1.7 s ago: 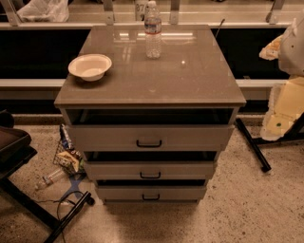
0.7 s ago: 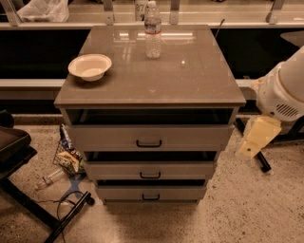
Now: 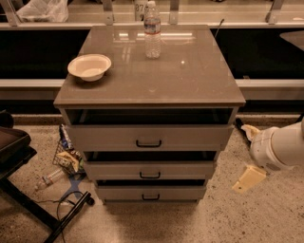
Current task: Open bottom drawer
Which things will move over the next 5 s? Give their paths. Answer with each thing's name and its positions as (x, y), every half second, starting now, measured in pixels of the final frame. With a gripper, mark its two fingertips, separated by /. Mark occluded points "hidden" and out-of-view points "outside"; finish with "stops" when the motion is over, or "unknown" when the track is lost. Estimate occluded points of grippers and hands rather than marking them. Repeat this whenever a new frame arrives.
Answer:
robot gripper with yellow fingers: (241, 127)/(234, 190) (239, 132)/(230, 190) (234, 141)/(224, 195) (226, 153)/(215, 204) (214, 169)/(205, 218) (209, 175)/(200, 222) (203, 182)/(196, 226) (194, 184)/(185, 226) (185, 185)/(176, 224) (182, 184)/(173, 222) (180, 183)/(171, 220)

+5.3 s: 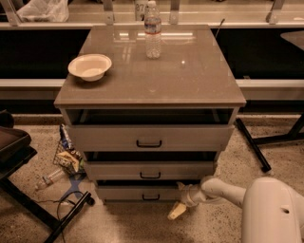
grey drawer with black handle: (151, 191) (151, 191) (151, 191) (150, 193) (150, 196) (150, 198) (150, 200) (150, 201) (150, 202) (150, 205) (150, 206)
robot gripper with yellow fingers: (178, 183)/(169, 218) (177, 182)/(166, 217) (175, 182)/(166, 208) (172, 185)/(167, 201) (169, 192)/(167, 203) (168, 198)/(167, 207) (168, 203)/(167, 210) (168, 203)/(168, 211) (170, 207)/(169, 215) (172, 212)/(172, 220) (173, 214)/(173, 220)

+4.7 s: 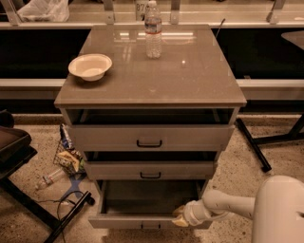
grey drawer with black handle: (151, 206) (150, 207) (150, 208) (150, 208) (150, 208) (150, 208) (150, 209) (150, 211) (150, 214) (150, 216) (150, 218)
robot gripper with yellow fingers: (172, 214)/(172, 221) (173, 214)/(173, 220) (174, 215)/(174, 218) (177, 207)/(177, 210) (175, 207)/(175, 210) (174, 204)/(174, 208) (173, 209)/(173, 212) (171, 217)/(171, 221) (168, 225)/(169, 229) (167, 232)/(167, 236) (166, 237)/(166, 240)

